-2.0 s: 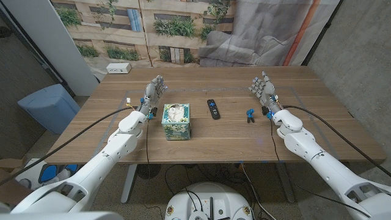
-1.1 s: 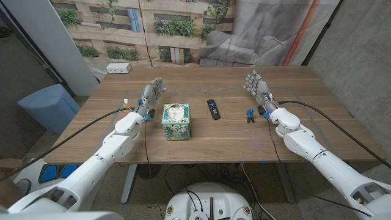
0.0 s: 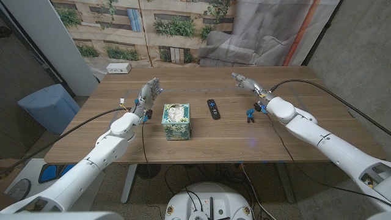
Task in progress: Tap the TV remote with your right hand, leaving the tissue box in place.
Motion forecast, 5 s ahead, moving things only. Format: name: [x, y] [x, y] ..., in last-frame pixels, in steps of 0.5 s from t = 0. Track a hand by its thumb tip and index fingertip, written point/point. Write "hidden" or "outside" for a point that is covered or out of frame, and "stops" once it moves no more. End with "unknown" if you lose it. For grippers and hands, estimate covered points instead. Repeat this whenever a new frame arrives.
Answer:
left robot hand: [155, 78]/[158, 79] [154, 79]/[157, 81] [153, 82]/[156, 83] [153, 84]/[156, 85] [153, 86]/[156, 87] stops
right robot hand: [233, 75]/[233, 73] [225, 79]/[227, 77] [224, 86]/[221, 84] [222, 89]/[220, 85] [219, 92]/[218, 86] [213, 96]/[211, 90] [210, 100]/[208, 94] [210, 103]/[209, 97] [209, 103]/[208, 99] stops

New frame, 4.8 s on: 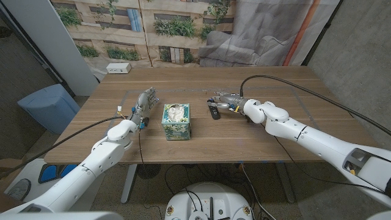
right robot hand: [208, 103]/[208, 100] [209, 104]/[208, 100] [210, 105]/[208, 100] [210, 105]/[208, 100] [210, 105]/[208, 101] [210, 106]/[208, 101] [210, 104]/[208, 99] [209, 99]/[208, 93] [209, 94]/[207, 89] [211, 88]/[208, 86] [218, 84]/[214, 81]

